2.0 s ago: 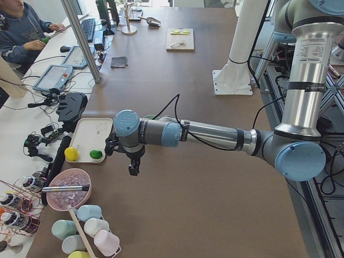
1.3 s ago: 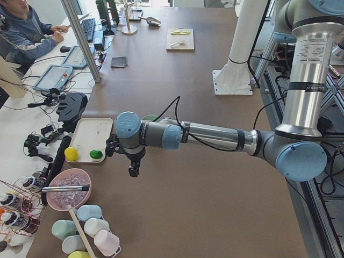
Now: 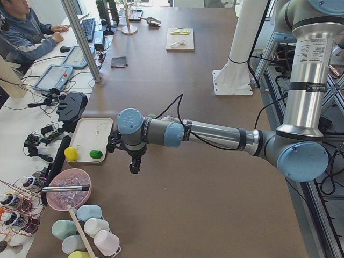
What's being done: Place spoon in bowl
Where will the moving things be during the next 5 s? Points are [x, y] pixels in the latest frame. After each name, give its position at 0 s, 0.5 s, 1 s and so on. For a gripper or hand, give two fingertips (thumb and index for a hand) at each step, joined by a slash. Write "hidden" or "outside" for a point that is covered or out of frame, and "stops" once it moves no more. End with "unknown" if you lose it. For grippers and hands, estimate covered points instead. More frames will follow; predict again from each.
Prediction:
green bowl: [151, 125] hidden hidden hidden hidden hidden hidden [151, 125] [151, 125] [152, 121] [158, 106]
hand on the right: [63, 31]/[68, 30] [63, 31]/[68, 29] [62, 31]/[68, 29] [62, 31]/[68, 29] [62, 31]/[68, 30] [62, 31]/[67, 29] [62, 31]/[67, 29] [61, 31]/[67, 29] [61, 30]/[67, 29] [59, 29]/[64, 27] [47, 25]/[50, 23]
robot's left gripper: [137, 170]/[142, 152] [137, 170]/[143, 152] [137, 168]/[142, 150] [134, 165]/[140, 147] [132, 159]/[139, 141] [136, 146]/[143, 130] [143, 141]/[150, 128] [147, 140]/[153, 127] [148, 140]/[154, 129] [149, 137]/[152, 131] [150, 124]/[150, 123]
robot's right gripper: [170, 5]/[170, 1] [170, 5]/[170, 2] [170, 5]/[170, 1] [169, 5]/[169, 1] [170, 5]/[170, 2] [170, 9]/[169, 6] [171, 13]/[170, 10] [172, 16]/[170, 13] [172, 17]/[170, 15] stops

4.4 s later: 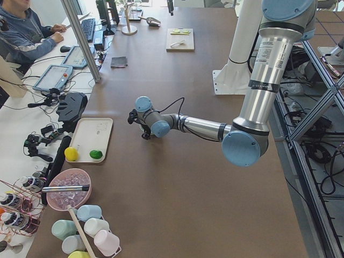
green bowl: [151, 125] [157, 109] [163, 94] [169, 79] [179, 75] [183, 75] stops
white spoon: [178, 43] [178, 43] [178, 43] [178, 43] [178, 43] [178, 43] [178, 43] [178, 43] [177, 43] [178, 51] [178, 60]
hand on the right: [61, 30]/[67, 28] [50, 26]/[53, 24] [39, 23]/[39, 19] [27, 19]/[25, 15] [15, 14]/[10, 9] [10, 11]/[4, 6] [8, 9]/[2, 5] [10, 12]/[4, 8] [11, 13]/[5, 9] [13, 14]/[8, 10] [16, 16]/[11, 12]
robot's left gripper: [149, 138]/[153, 130] [150, 128]/[150, 127] [155, 105]/[155, 104] [167, 87]/[167, 87] [180, 83]/[180, 83] [182, 84]/[182, 84] [183, 84]/[183, 84] [183, 84]/[183, 84] [179, 85]/[180, 77] [169, 92]/[172, 81] [159, 102]/[164, 92]
robot's right gripper: [172, 17]/[171, 15] [173, 18]/[171, 16] [172, 27]/[171, 24] [175, 36]/[173, 33] [177, 42]/[175, 38] [178, 45]/[175, 42] [178, 47]/[176, 43] [178, 46]/[176, 45] [177, 46]/[176, 45] [172, 48]/[171, 47] [173, 61]/[173, 61]

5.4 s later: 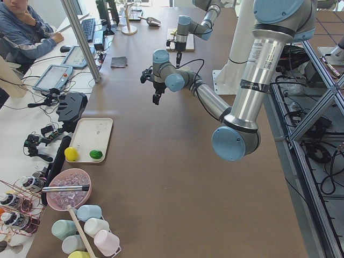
white spoon: [179, 68] [180, 70] [180, 73] stops
hand on the left: [58, 33]/[63, 35] [58, 33]/[63, 35] [58, 33]/[63, 35] [58, 33]/[63, 35] [58, 33]/[63, 35] [58, 33]/[63, 35] [58, 33]/[63, 35] [58, 32]/[63, 34] [57, 29]/[62, 31] [56, 26]/[60, 28] [49, 20]/[53, 22]
hand on the right: [18, 18]/[13, 14] [17, 15]/[11, 11] [15, 13]/[9, 9] [13, 11]/[7, 7] [12, 11]/[6, 7] [11, 12]/[5, 8] [11, 13]/[5, 9] [15, 14]/[11, 10] [33, 19]/[32, 17] [50, 25]/[53, 23] [61, 28]/[66, 27]
robot's left gripper: [157, 105]/[163, 94] [157, 105]/[162, 94] [154, 108]/[160, 97] [143, 127]/[152, 115] [136, 153]/[144, 139] [134, 170]/[141, 153] [137, 171]/[143, 153] [138, 170]/[144, 152] [139, 174]/[143, 155] [145, 180]/[148, 161] [144, 178]/[148, 160]
robot's right gripper: [177, 69]/[177, 69] [176, 72]/[177, 71] [171, 61]/[173, 57] [167, 40]/[168, 37] [166, 22]/[165, 19] [167, 13]/[166, 9] [168, 12]/[166, 8] [167, 12]/[166, 8] [166, 12]/[165, 8] [165, 11]/[164, 7] [164, 11]/[163, 7]

